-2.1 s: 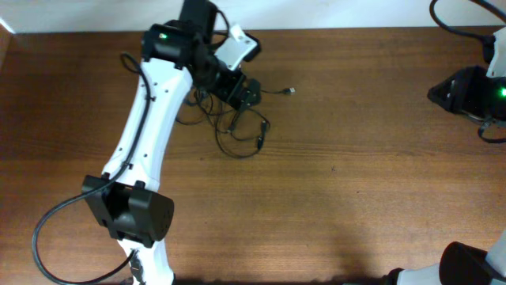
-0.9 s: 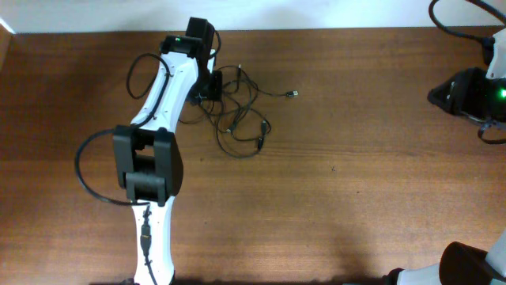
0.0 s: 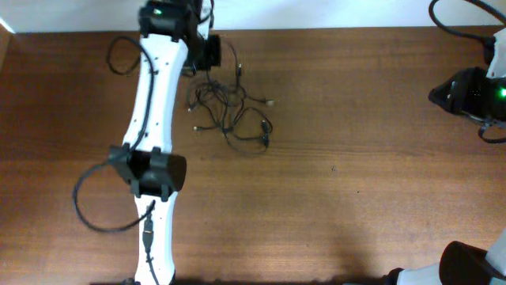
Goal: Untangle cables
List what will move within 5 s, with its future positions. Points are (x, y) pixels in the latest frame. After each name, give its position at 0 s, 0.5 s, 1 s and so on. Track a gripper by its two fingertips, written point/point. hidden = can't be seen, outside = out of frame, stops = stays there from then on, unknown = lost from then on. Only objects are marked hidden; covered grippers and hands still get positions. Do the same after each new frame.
tangled black cables: (230, 107) (234, 95) (237, 87) (238, 95) (239, 104) (254, 96) (268, 94) (284, 111) (302, 135) (309, 145) (309, 145)
robot's left gripper: (211, 63)/(211, 63) (221, 12)/(221, 12) (240, 0)/(240, 0) (243, 2)/(243, 2) (242, 2)/(242, 2) outside (182, 7)/(182, 7) (173, 52)/(194, 49) (209, 65)/(226, 67) (284, 102)/(301, 109) (323, 137)/(343, 149)
robot's right gripper: (430, 95)/(442, 100) (415, 91)/(427, 95) (348, 61)/(359, 64) (260, 58)/(282, 68) (248, 86)/(254, 89) (294, 92)/(294, 92) (317, 95)/(317, 95) (321, 108)/(323, 108) (322, 88)/(341, 95) (406, 86)/(432, 105) (413, 91)/(442, 110)

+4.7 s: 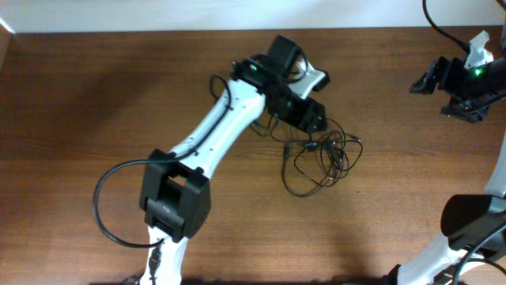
tangled black cables: (309, 145) (309, 145) (306, 135) (301, 121) (296, 107) (284, 107) (273, 106) (279, 100) (282, 93) (289, 95) (288, 98)
robot's left gripper: (306, 118)/(324, 127) (327, 144)/(346, 157) (329, 145)/(330, 145) (310, 95)/(310, 95) (298, 52)/(298, 52) (264, 40)/(264, 40) (263, 42)/(263, 42) (242, 49)/(242, 49) (196, 49)/(196, 49) (150, 69)/(150, 69) (130, 77)/(138, 75)
robot's right gripper: (411, 90)/(440, 109) (413, 91)/(442, 110) (408, 92)/(438, 110) (380, 90)/(411, 103) (351, 83)/(381, 93) (311, 72)/(339, 79) (291, 79)/(308, 85) (326, 85)/(326, 85) (375, 75)/(375, 75) (427, 85)/(427, 85) (435, 98)/(435, 98)

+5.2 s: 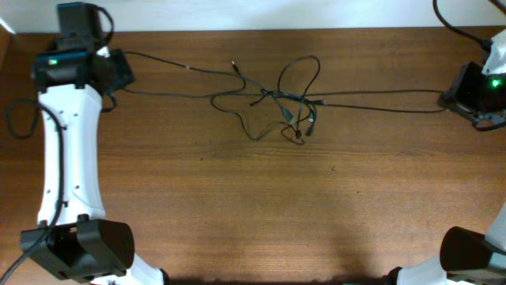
tangled black cables: (285, 98) (269, 113) (277, 131) (285, 131) (285, 131) (284, 128) (281, 125) (279, 124) (279, 122) (281, 120) (285, 116)
robot's left gripper: (110, 79)/(115, 77) (83, 79)/(99, 72) (136, 74)/(161, 72) (240, 93)/(257, 97) (279, 118)/(290, 119) (294, 136)/(297, 136) (283, 133)/(294, 134) (275, 129)/(287, 130) (279, 123)/(291, 124) (286, 123)/(289, 123) (281, 102)/(281, 102)
robot's right gripper: (440, 101)/(440, 101) (414, 101)/(415, 101) (338, 102)/(367, 106) (385, 96)/(418, 110) (391, 96)/(426, 112) stops

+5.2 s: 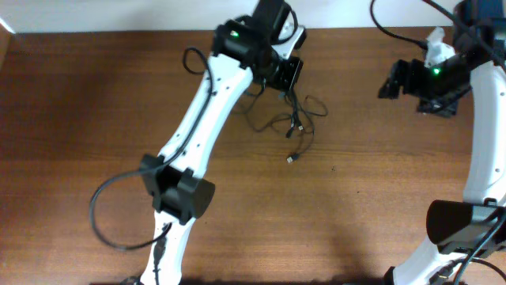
tangled black cables: (287, 115) (287, 108) (295, 100) (298, 96) (284, 98) (264, 102) (244, 106) (222, 139) (221, 141) (216, 142) (211, 139)
robot's left gripper: (294, 82)/(294, 82) (293, 61)/(293, 61) (300, 36)/(300, 36) (298, 22)/(298, 22) outside outside (185, 11)/(185, 11) (170, 14)/(170, 14) (174, 10)/(174, 10) (163, 6)/(163, 6) (163, 4)/(163, 4)
robot's right gripper: (378, 95)/(413, 108) (328, 75)/(358, 83) (314, 54)/(338, 64) (299, 47)/(319, 61) (341, 76)/(361, 85) (330, 80)/(350, 86) (282, 70)/(302, 74) (240, 102)/(265, 107) (226, 111)/(251, 112) (221, 123)/(243, 114) (204, 130)/(219, 117)

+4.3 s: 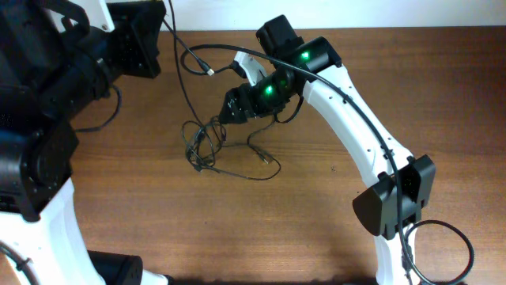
tangled black cables: (218, 142) (213, 140) (208, 138) (208, 147) (212, 166) (211, 168) (211, 168) (211, 168) (210, 170) (210, 171) (217, 163)
robot's left gripper: (164, 7)/(164, 7) (163, 4)/(163, 4) (159, 3)/(159, 3) (145, 23)/(146, 23) (190, 72)/(217, 71) (166, 64)/(212, 62) (152, 145)/(189, 135) (176, 185)/(187, 182) (183, 194)/(187, 193) (178, 192)/(188, 190) (195, 178)/(195, 178)
robot's right gripper: (221, 120)/(244, 115) (213, 127)/(232, 115) (212, 123)/(218, 119) (255, 95)/(255, 95) (322, 90)/(325, 91) (340, 95)/(350, 98) (336, 94)/(352, 98) stops

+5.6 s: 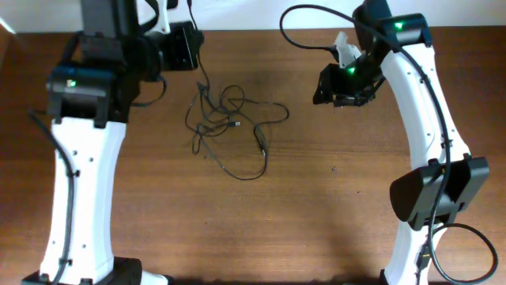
tangled black cables: (232, 122) (233, 120) (224, 149) (221, 150) (222, 136) (214, 154) (213, 160) stops
robot's left gripper: (201, 36)/(201, 36) (195, 10)/(195, 10) (193, 25)/(193, 25) outside outside (149, 5)/(149, 5) (211, 71)/(212, 71) (191, 70)/(215, 69) (189, 78)/(219, 77) (209, 90)/(236, 92) (208, 98)/(231, 104)
robot's right gripper: (315, 101)/(333, 104) (277, 96)/(292, 99) (227, 114)/(247, 108) (235, 110)/(260, 108) (250, 101)/(276, 102) (271, 97)/(297, 101) (278, 102)/(304, 105) (308, 95)/(335, 102) (316, 96)/(343, 102) (317, 97)/(345, 104) (319, 99)/(349, 105)

